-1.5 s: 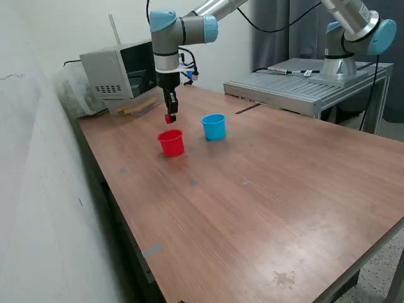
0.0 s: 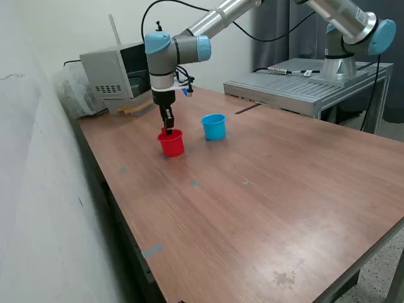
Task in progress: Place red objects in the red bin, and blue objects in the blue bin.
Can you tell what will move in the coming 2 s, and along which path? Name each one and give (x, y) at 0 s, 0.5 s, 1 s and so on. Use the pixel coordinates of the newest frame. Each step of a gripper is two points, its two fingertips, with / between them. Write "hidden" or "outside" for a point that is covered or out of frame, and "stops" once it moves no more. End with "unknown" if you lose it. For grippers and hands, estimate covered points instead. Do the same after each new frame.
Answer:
gripper: (169, 132)/(169, 132) (167, 117)/(172, 130) (176, 95)/(186, 106) (207, 49)/(222, 55) (251, 10)/(271, 12)

